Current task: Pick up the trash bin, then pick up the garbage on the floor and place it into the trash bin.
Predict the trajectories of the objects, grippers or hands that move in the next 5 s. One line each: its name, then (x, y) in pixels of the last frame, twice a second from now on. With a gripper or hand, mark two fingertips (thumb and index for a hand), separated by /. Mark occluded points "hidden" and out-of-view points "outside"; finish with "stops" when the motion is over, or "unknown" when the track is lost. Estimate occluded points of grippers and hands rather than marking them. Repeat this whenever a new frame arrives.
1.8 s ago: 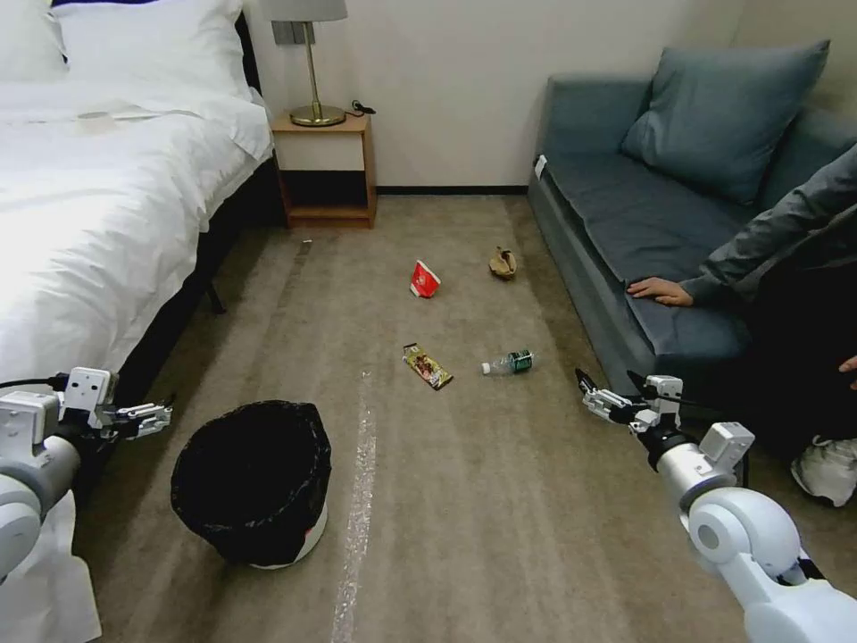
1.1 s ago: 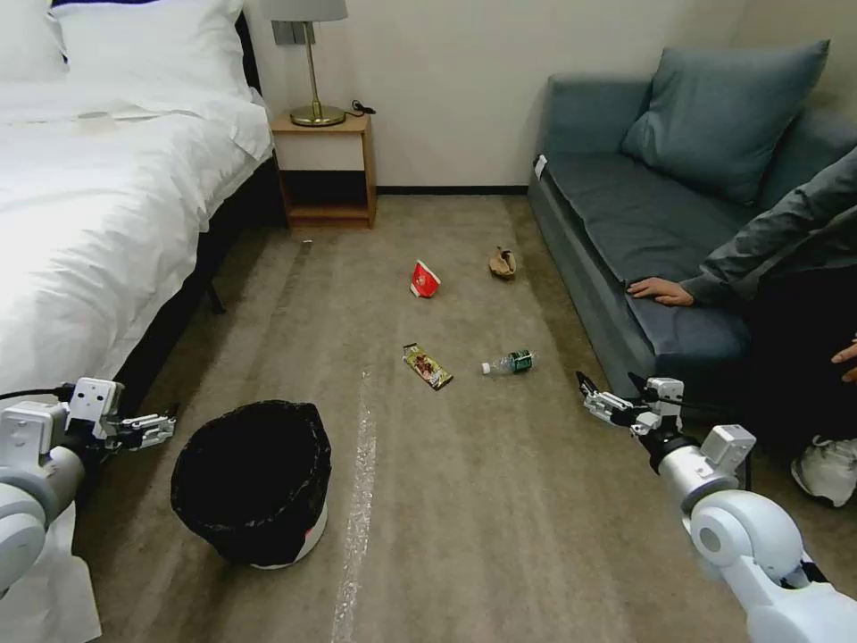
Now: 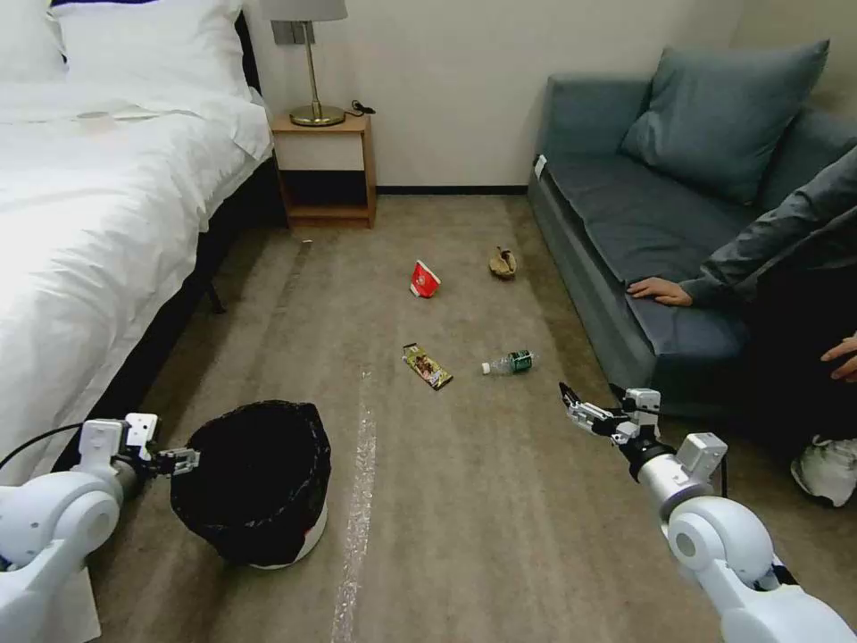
trash bin with black liner: (252, 484) (252, 484) (257, 483) (255, 474) (249, 461) (222, 411) (207, 366) (205, 357) (210, 357) (215, 358) (219, 356)
plastic bottle with green label: (512, 363) (512, 363) (512, 363) (512, 363) (512, 363) (512, 363) (512, 363) (512, 366) (514, 371) (515, 377) (521, 395)
yellow snack wrapper: (427, 366) (427, 366) (427, 366) (427, 366) (427, 366) (427, 366) (427, 366) (427, 369) (427, 375) (427, 381) (428, 398)
crushed red paper cup: (424, 280) (424, 280) (424, 280) (424, 280) (424, 280) (424, 280) (424, 280) (424, 282) (424, 286) (424, 290) (426, 301)
crumpled brown paper: (502, 264) (502, 264) (502, 264) (502, 264) (502, 264) (502, 264) (502, 264) (503, 266) (504, 269) (505, 273) (508, 282)
human hand on the right: (844, 340)/(821, 359) (848, 344)/(826, 363) (851, 333)/(832, 347) (831, 332)/(810, 345) (795, 338)/(770, 352) (827, 324)/(806, 335) outside outside outside outside outside
robot's left gripper: (137, 449)/(200, 452) (181, 451)/(236, 452) (199, 454)/(225, 455) (199, 455)/(206, 456) (191, 442)/(194, 442) (167, 379)/(168, 380) (136, 323)/(138, 324) (155, 319)/(156, 319) (156, 323)/(157, 323) stops
robot's right gripper: (611, 386)/(562, 386) (608, 391)/(559, 390) (611, 390)/(563, 389) (608, 391)/(559, 390) (614, 394)/(564, 391) (621, 395)/(571, 394) (606, 398)/(559, 398) (591, 397)/(548, 402) (587, 397)/(546, 403) (583, 397)/(542, 403) (580, 398)/(541, 404)

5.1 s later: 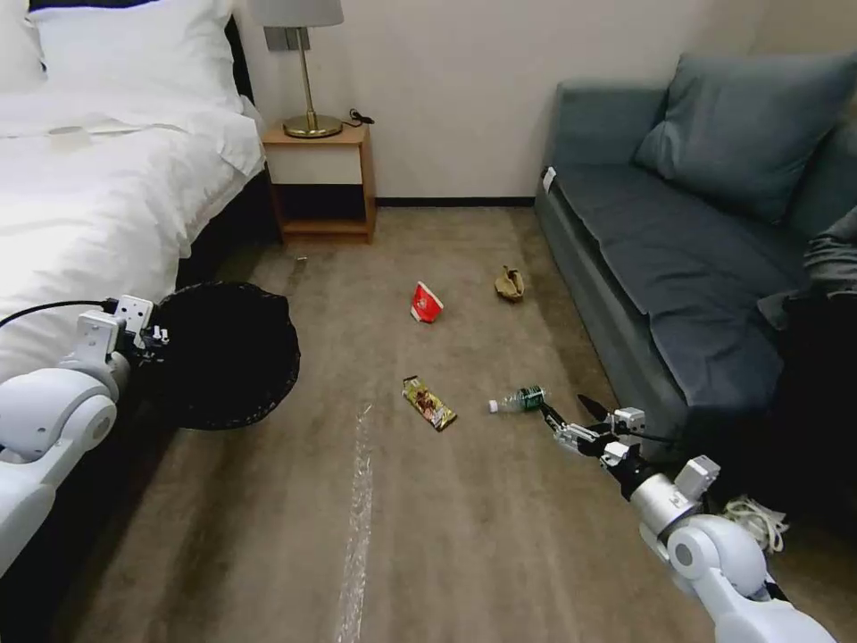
trash bin with black liner: (220, 355) (220, 355) (220, 355) (216, 358) (198, 379) (224, 398) (242, 408) (240, 407) (255, 412) (265, 415) (267, 414)
plastic bottle with green label: (522, 401) (529, 429) (541, 464) (548, 492) (549, 496) (549, 496) (549, 495) (549, 493) (544, 484) (530, 480) (517, 482)
yellow snack wrapper: (428, 403) (431, 430) (432, 465) (434, 491) stops
crushed red paper cup: (426, 304) (427, 321) (428, 341) (430, 356) stops
crumpled brown paper: (509, 285) (515, 300) (521, 318) (526, 331) stops
robot's left gripper: (162, 321)/(163, 321) (162, 321)/(164, 321) (162, 322)/(164, 323) (156, 324)/(158, 325) (131, 342)/(132, 342) (160, 360)/(161, 360) (182, 374)/(184, 374) (175, 375)/(177, 375) (208, 380)/(209, 381) (216, 379)/(217, 380) (216, 379)/(217, 380)
robot's right gripper: (580, 398)/(541, 404) (578, 398)/(540, 405) (578, 399)/(539, 406) (574, 406)/(534, 413) (569, 419)/(530, 430) (573, 433)/(537, 449) (538, 439)/(515, 471) (557, 452)/(542, 489) (572, 471)/(558, 507) (542, 472)/(525, 506) (519, 478)/(506, 501)

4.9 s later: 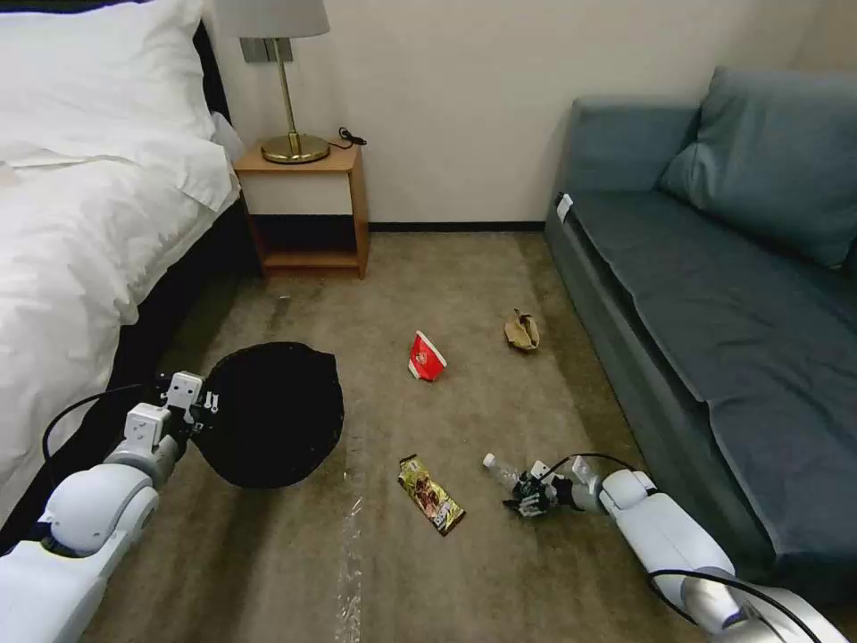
trash bin with black liner: (268, 414) (265, 415) (276, 407) (305, 386) (327, 369) (322, 374) (311, 377) (300, 381) (300, 383) stops
plastic bottle with green label: (517, 482) (518, 482) (525, 438) (420, 386) (335, 345) (327, 350) (317, 373) (307, 397) (306, 407) stops
robot's left gripper: (216, 379)/(218, 379) (216, 381)/(217, 381) (223, 374)/(224, 374) (263, 347)/(264, 348) (272, 348)/(273, 348) (271, 352)/(273, 352) (261, 353)/(262, 353) (237, 360)/(238, 360) (243, 359)/(245, 359) stops
robot's right gripper: (522, 480)/(507, 505) (521, 481)/(514, 493) (518, 425)/(513, 432) (429, 339)/(422, 348) (314, 350)/(307, 359) (331, 342)/(311, 366) (336, 329)/(308, 367) (426, 390)/(401, 420) (432, 464)/(408, 497) (446, 496)/(421, 528) (452, 498)/(427, 529)

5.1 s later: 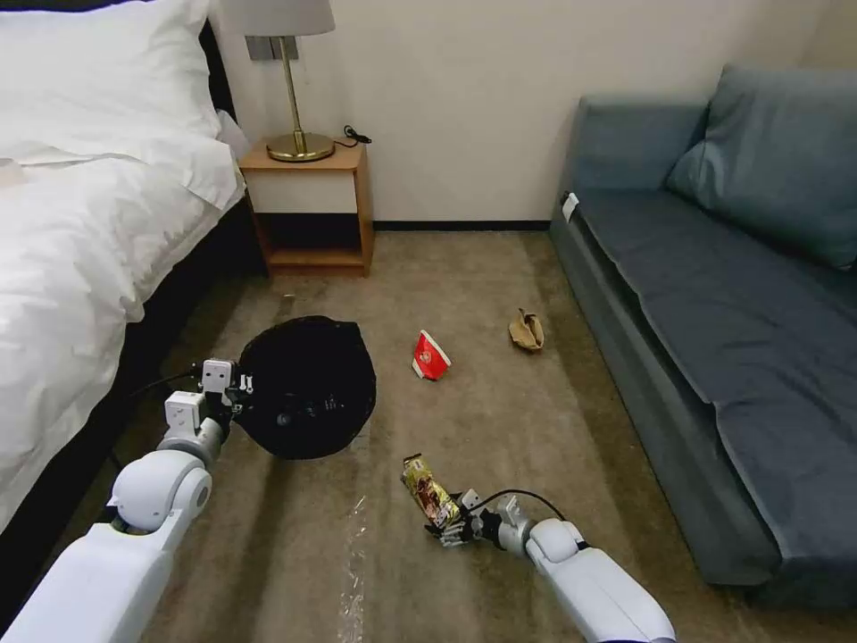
trash bin with black liner: (305, 387) (309, 387) (313, 387) (314, 387) (321, 386) (332, 384) (338, 383) (333, 379) (327, 376) (313, 355) (306, 359)
plastic bottle with green label: (312, 409) (315, 409) (318, 409) (320, 409) (325, 406) (336, 406) (342, 406) (337, 403) (331, 399) (319, 379) (311, 382)
yellow snack wrapper: (433, 493) (429, 492) (426, 491) (426, 479) (448, 414) (416, 339) (370, 307) (328, 352) (316, 389) (300, 371) (292, 374)
robot's left gripper: (250, 363)/(251, 364) (253, 363)/(255, 363) (256, 363)/(258, 364) (257, 365)/(259, 365) (266, 362)/(268, 363) (279, 360)/(281, 360) (284, 361)/(285, 361) (280, 358)/(281, 358) (272, 357)/(273, 358) (255, 343)/(257, 343) (254, 339)/(256, 339)
robot's right gripper: (454, 498)/(428, 528) (450, 505)/(429, 529) (431, 518)/(424, 528) (430, 516)/(430, 516) (457, 433)/(457, 433) (429, 343)/(429, 343) (350, 368)/(350, 369) (332, 378)/(324, 386) (354, 355)/(329, 380) (459, 333)/(424, 348) (515, 357)/(481, 366)

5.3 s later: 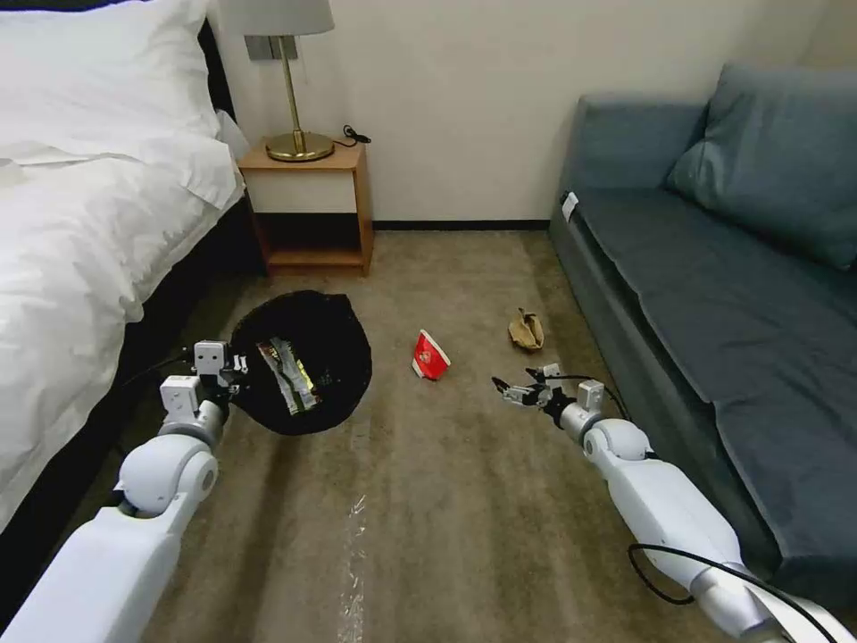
trash bin with black liner: (301, 362) (289, 366) (276, 371) (276, 371) (277, 372) (280, 374) (283, 378) (287, 381) (294, 384) stops
plastic bottle with green label: (307, 384) (295, 390) (284, 395) (284, 395) (285, 396) (289, 398) (292, 401) (295, 404) (302, 407) stops
yellow snack wrapper: (288, 375) (277, 379) (265, 383) (265, 383) (266, 384) (270, 386) (273, 389) (275, 391) (282, 393) stops
crushed red paper cup: (430, 358) (431, 362) (431, 366) (431, 397) (432, 434) (434, 478) (435, 506) stops
crumpled brown paper: (526, 332) (528, 336) (530, 339) (537, 366) hidden hidden (565, 457) hidden (566, 458) stops
robot's left gripper: (241, 344)/(243, 344) (221, 347)/(223, 347) (217, 351)/(219, 351) (217, 351)/(218, 351) (219, 352)/(220, 352) (223, 353)/(224, 353) (229, 357)/(230, 357) (230, 357)/(231, 357) (240, 360)/(242, 360) (243, 366)/(244, 367) (237, 362)/(238, 362)
robot's right gripper: (528, 371)/(494, 380) (529, 380)/(495, 388) (524, 383)/(490, 389) (518, 382)/(486, 389) (517, 384)/(484, 390) (522, 385)/(489, 391) (525, 408)/(493, 418) (485, 437)/(458, 458) (470, 492)/(446, 520) (451, 506)/(429, 532) (442, 512)/(432, 523)

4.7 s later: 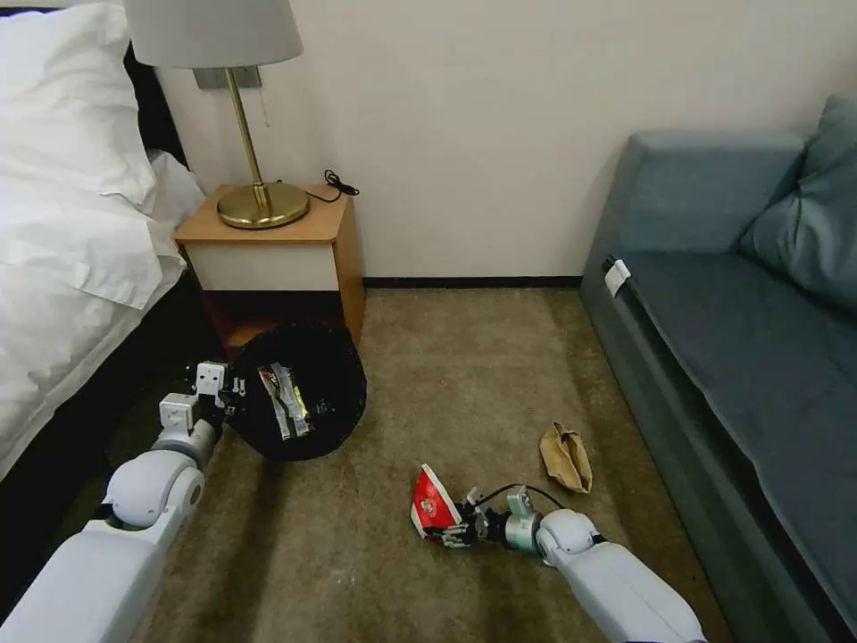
trash bin with black liner: (297, 391) (292, 386) (299, 387) (313, 387) (321, 388) (320, 387) (317, 387) (316, 390) (319, 393) stops
plastic bottle with green label: (305, 414) (300, 409) (307, 410) (321, 409) (327, 409) (327, 408) (324, 407) (323, 408) (325, 410) stops
yellow snack wrapper: (285, 399) (280, 394) (287, 395) (301, 395) (309, 396) (309, 395) (309, 394) (311, 395) (313, 396) stops
crushed red paper cup: (435, 506) (435, 506) (445, 483) (440, 420) (381, 369) (329, 392) (307, 420) (301, 424) (302, 426) stops
robot's left gripper: (243, 367)/(244, 367) (237, 360)/(238, 360) (242, 361)/(243, 361) (264, 365)/(265, 365) (267, 366)/(268, 366) (269, 366)/(270, 366) (261, 366)/(262, 366) (256, 367)/(257, 367) (264, 367)/(265, 367) stops
robot's right gripper: (445, 509)/(427, 530) (441, 517)/(436, 522) (448, 507)/(447, 507) (448, 419)/(448, 419) (372, 376)/(372, 376) (334, 385)/(330, 389) (358, 373)/(335, 395) (476, 382)/(445, 400) (545, 412)/(511, 424) (572, 437)/(536, 444) (576, 457)/(540, 464)

